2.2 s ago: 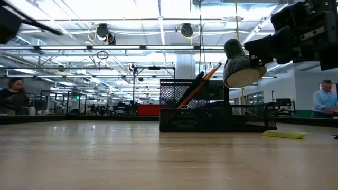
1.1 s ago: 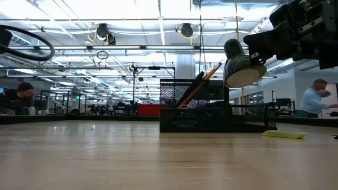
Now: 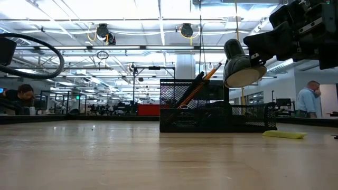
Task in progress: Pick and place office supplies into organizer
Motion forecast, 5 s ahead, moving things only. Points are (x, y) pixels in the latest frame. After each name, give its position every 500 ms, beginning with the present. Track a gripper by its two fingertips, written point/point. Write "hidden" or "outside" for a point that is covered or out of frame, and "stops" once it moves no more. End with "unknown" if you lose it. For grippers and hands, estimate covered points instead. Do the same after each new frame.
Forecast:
red-handled scissors: hidden hidden hidden (169, 15) (181, 44) (192, 72) (192, 74) (190, 75) (192, 81) stops
robot's left gripper: outside (52, 92)/(52, 91) outside outside (197, 18)/(197, 17) (202, 53)/(203, 51) (201, 60)/(202, 58) (198, 54)/(199, 49) (174, 47)/(174, 43) (146, 15)/(146, 14) (129, 18)/(129, 18)
robot's right gripper: (243, 38)/(243, 38) (243, 37)/(243, 37) (243, 37)/(243, 37) (240, 39)/(240, 39) (240, 39)/(240, 39) (240, 39)/(240, 39) (240, 38)/(240, 38) (240, 38)/(240, 38) (242, 36)/(242, 36) (252, 17)/(252, 17) outside

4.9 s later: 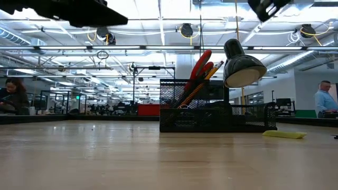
red-handled scissors: (192, 81) (192, 81) (192, 81) (192, 81) (192, 81) (192, 81) (192, 81) (192, 81) (192, 81) (184, 83) (183, 84)
yellow eraser: (284, 135) (284, 135) (284, 135) (283, 133) (282, 131) (281, 130) (278, 130) (239, 90) (203, 82) (190, 92) (175, 76)
black mesh desk organizer: (213, 110) (213, 110) (213, 110) (213, 110) (213, 110) (213, 110) (213, 110) (213, 110) (213, 110) (203, 110) (200, 110)
robot's right gripper: outside (302, 20)/(281, 46) (288, 75)/(277, 87) (283, 96)/(278, 102) (284, 133)/(281, 132) (292, 146)/(287, 143) (287, 143)/(286, 142) (249, 103)/(249, 103) (202, 80)/(202, 79) (192, 100)/(192, 100) (176, 76)/(176, 76)

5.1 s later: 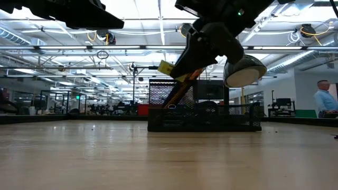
yellow eraser: (172, 71) (170, 80) (168, 89) (168, 98) (169, 106) (169, 109) stops
robot's left gripper: (126, 24)/(124, 24) (125, 26)/(124, 25) (125, 28)/(123, 27) (125, 28)/(123, 28) (125, 28)/(123, 28) (125, 28)/(123, 28) (125, 28)/(123, 28) (125, 27)/(123, 27) (125, 28)/(123, 27) (124, 29)/(123, 28) (122, 35)/(121, 34)
robot's right gripper: (175, 75)/(175, 74) (182, 82)/(182, 81) (171, 90)/(172, 89) (176, 99)/(176, 98) (176, 109)/(177, 107) (176, 87)/(177, 84) (215, 29)/(213, 30) (243, 52)/(243, 52) (243, 99)/(243, 99) (250, 104)/(250, 104) (243, 72)/(243, 72)

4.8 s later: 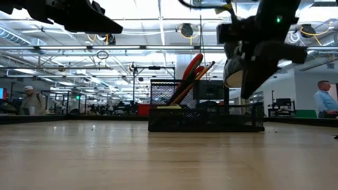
pink sticky notes: hidden hidden hidden hidden (329, 155) (308, 148) (302, 143) (297, 140) (297, 139) (297, 139) (287, 135)
pink sticky notes with patterned backing: hidden hidden hidden hidden (327, 161) (305, 156) (299, 152) (293, 149) stops
robot's left gripper: (124, 29)/(123, 29) (119, 39)/(117, 38) (120, 38)/(119, 37) (118, 42)/(117, 41) (118, 42)/(116, 41) (118, 42)/(116, 41) (115, 47)/(112, 46) (151, 76)/(148, 78) (182, 56)/(181, 56) (181, 57)/(179, 56) (176, 62)/(174, 62)
robot's right gripper: (245, 96)/(245, 96) (293, 46)/(292, 47) outside outside outside outside (296, 42)/(287, 45) outside/(305, 57) outside/(293, 111) (297, 113)/(265, 123) (311, 143)/(274, 145)

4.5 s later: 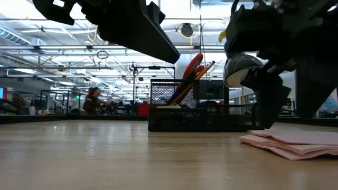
pink sticky notes: (297, 139) (287, 135) (278, 132) (277, 105) (260, 71) (248, 75) (238, 88) (229, 101) (230, 101) (227, 103) (225, 107)
pink sticky notes with patterned backing: (293, 149) (292, 150) (291, 151) (286, 143) (282, 140) stops
robot's left gripper: (181, 57)/(179, 56) (176, 62)/(174, 62) (168, 72)/(166, 72) (160, 86)/(158, 87) (158, 88)/(156, 89) (156, 81)/(153, 83) (155, 67)/(153, 69) (148, 52)/(145, 53) (144, 56)/(142, 58) (142, 59)/(139, 60) (142, 60)/(139, 62)
robot's right gripper: (297, 113)/(265, 123) (311, 143)/(274, 145) (282, 146)/(277, 146) (275, 101)/(274, 101) (255, 53)/(255, 53) (238, 66)/(238, 66) (226, 74)/(226, 74) (228, 89)/(227, 89) (230, 90)/(230, 90) (227, 91)/(226, 91) (224, 101)/(224, 101)

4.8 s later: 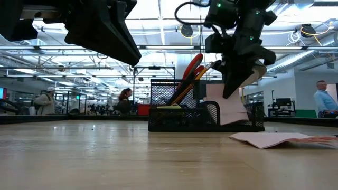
pink sticky notes: (225, 105) (226, 110) (226, 116) (227, 122) stops
pink sticky notes with patterned backing: (281, 139) (281, 139) (281, 139) (281, 139) (281, 139) (281, 139) (281, 139) (281, 139) (274, 138) (266, 137) (260, 114)
robot's left gripper: (142, 59)/(139, 61) (142, 60)/(139, 62) (141, 60)/(138, 62) (139, 62)/(136, 64) (137, 63)/(133, 65) (161, 33)/(159, 33) (149, 47)/(145, 48) (146, 51)/(143, 51) (143, 54)/(140, 54) (143, 54)/(140, 55) (141, 58)/(137, 58)
robot's right gripper: (225, 95)/(225, 95) (223, 109)/(223, 109) (221, 107)/(218, 107) (223, 102)/(217, 102) (229, 67)/(223, 70) (270, 45)/(247, 56) (308, 117)/(274, 113) (303, 144)/(272, 123) (290, 144)/(271, 125) (287, 149)/(285, 147) (269, 100)/(269, 100)

